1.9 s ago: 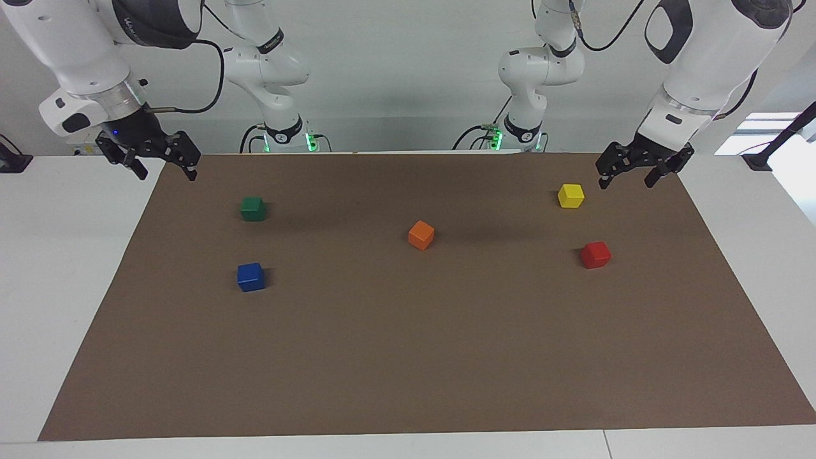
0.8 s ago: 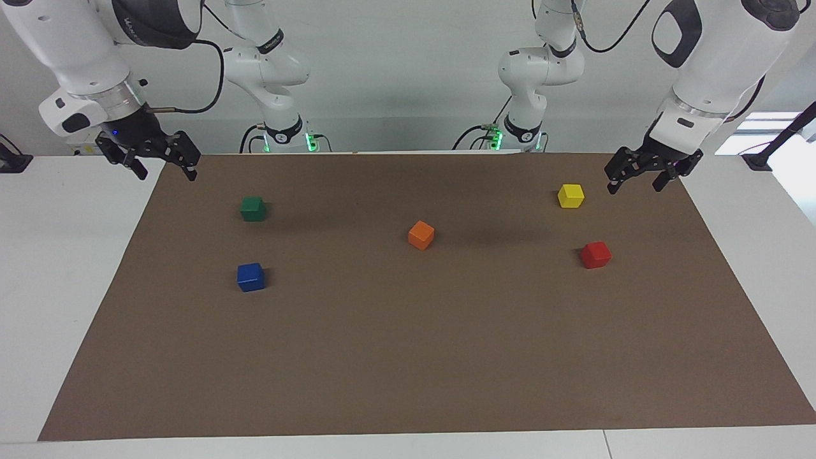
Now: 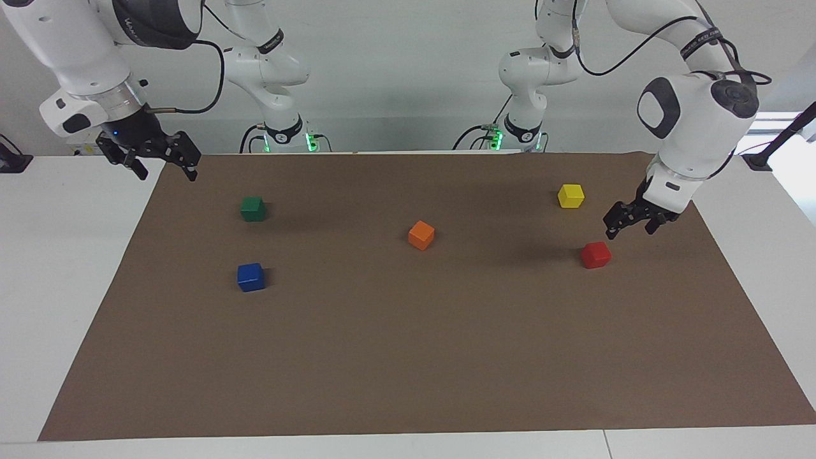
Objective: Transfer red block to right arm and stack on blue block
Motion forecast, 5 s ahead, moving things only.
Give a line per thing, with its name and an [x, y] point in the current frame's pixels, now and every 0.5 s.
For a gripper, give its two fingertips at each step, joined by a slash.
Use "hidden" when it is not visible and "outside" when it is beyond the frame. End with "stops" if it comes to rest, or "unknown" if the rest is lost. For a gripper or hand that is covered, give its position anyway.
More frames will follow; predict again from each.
red block: [595, 255] [595, 255] [595, 255] [595, 255] [595, 255] [601, 253] [598, 242] [542, 205] [453, 162] [400, 150] [394, 155]
robot's left gripper: [612, 236]/[648, 231] [605, 247]/[638, 241] [593, 254]/[623, 246] [586, 258]/[616, 250] [581, 261]/[610, 254] [585, 262]/[603, 258] [591, 249]/[607, 244] [541, 217]/[550, 207] [450, 170]/[458, 158] [391, 159]/[395, 145] [389, 169]/[389, 152]
robot's right gripper: [146, 175]/[192, 177] [150, 176]/[195, 178] [158, 174]/[202, 176] [163, 175]/[207, 176] [169, 175]/[212, 177] [169, 175]/[212, 176] [169, 175]/[212, 177] [169, 178]/[212, 180] [191, 195]/[231, 192] [241, 206]/[262, 182] [248, 192]/[247, 161]

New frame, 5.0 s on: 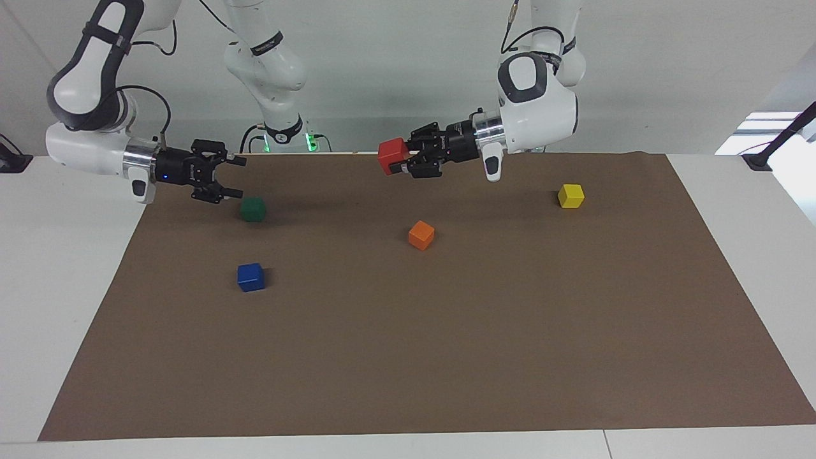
red block: [394, 156] [373, 165] [356, 165] [342, 168] [329, 172] [328, 172] stops
robot's left gripper: [388, 169]/[389, 152] [372, 178]/[370, 160] [355, 176]/[354, 161] [339, 179]/[339, 165] [326, 183]/[327, 169] [325, 183]/[326, 170] [325, 185]/[326, 171] stops
robot's right gripper: [250, 192]/[248, 161] [276, 199]/[261, 168] [293, 197]/[274, 166] [306, 198]/[286, 167] [318, 204]/[301, 177] [324, 205]/[308, 180] [322, 195]/[302, 169] [327, 198]/[307, 171] [340, 203]/[321, 176] stops

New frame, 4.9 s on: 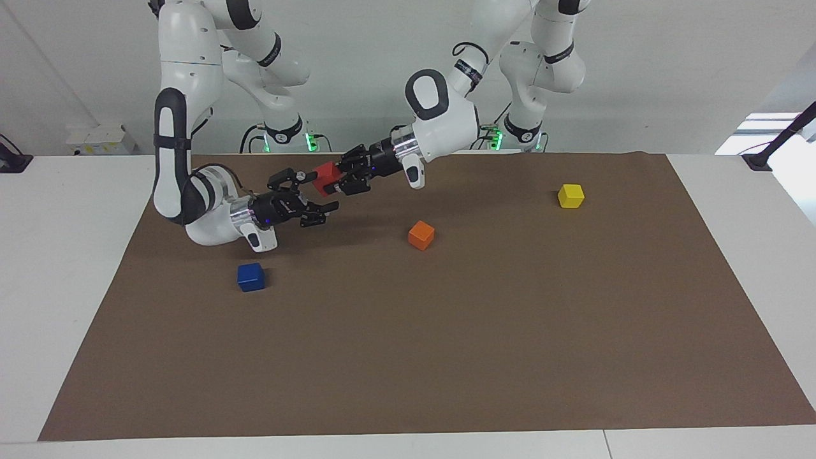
red block: [328, 179] [326, 179] [328, 180] [329, 182] [329, 185] [329, 185] [329, 187] [329, 189] [325, 195] [312, 198] [298, 204]
robot's left gripper: [324, 190]/[324, 176] [323, 190]/[323, 176] [323, 190]/[323, 176] [326, 194]/[326, 180] [326, 194]/[325, 180] [327, 195]/[326, 177] [337, 202]/[335, 175] [405, 233]/[399, 205] [454, 236]/[463, 215] [487, 234]/[510, 225] [533, 237]/[567, 230]
robot's right gripper: [338, 204]/[318, 177] [338, 204]/[319, 176] [339, 203]/[320, 176] [338, 196]/[326, 179] [338, 195]/[327, 179] [338, 196]/[327, 180] [338, 199]/[327, 183] [338, 200]/[327, 184] [335, 208]/[326, 192] [318, 212]/[312, 196] [305, 218]/[306, 205]

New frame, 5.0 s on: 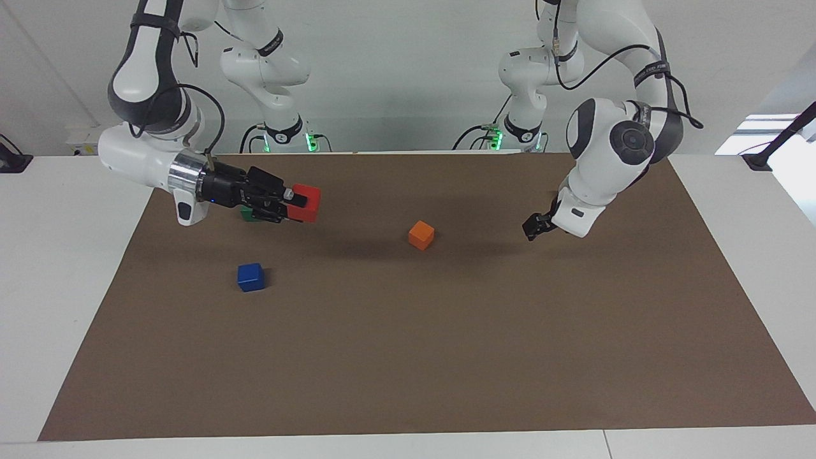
red block: [302, 204] [258, 209] [215, 213] [213, 220] [221, 246] [232, 262] [236, 263] [237, 265] stops
robot's left gripper: [528, 238]/[561, 231] [570, 214]/[608, 208] [575, 209]/[613, 202] [585, 193]/[623, 186] [583, 191]/[622, 184] [579, 191]/[618, 185] [583, 191]/[623, 184] stops
robot's right gripper: [307, 217]/[308, 204] [260, 225]/[272, 215] [204, 222]/[226, 217] [201, 225]/[225, 223] [207, 257]/[232, 255] [222, 269]/[245, 267] [225, 270]/[248, 267] stops

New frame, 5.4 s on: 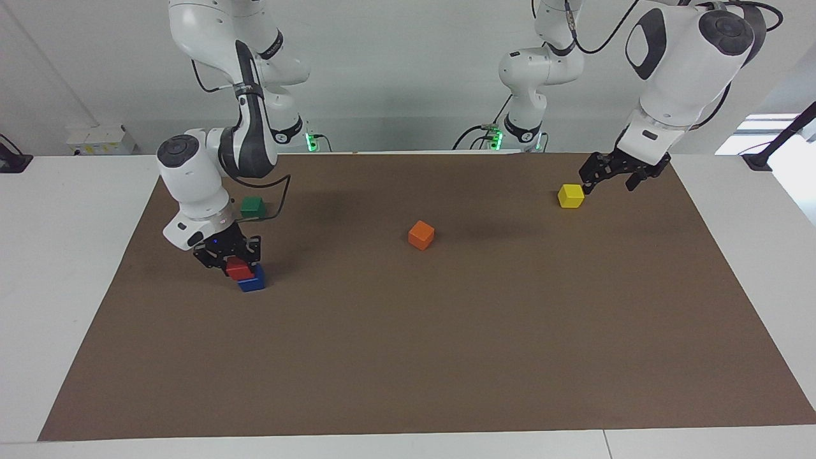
robot's right gripper: [228, 273]/[250, 270] [229, 274]/[251, 271] [231, 274]/[253, 271] [233, 274]/[255, 271] [233, 274]/[255, 271] [227, 273]/[258, 269] [223, 271]/[255, 267] [217, 251]/[251, 249] [207, 196]/[242, 193] [174, 165]/[213, 165] [171, 171]/[210, 171]

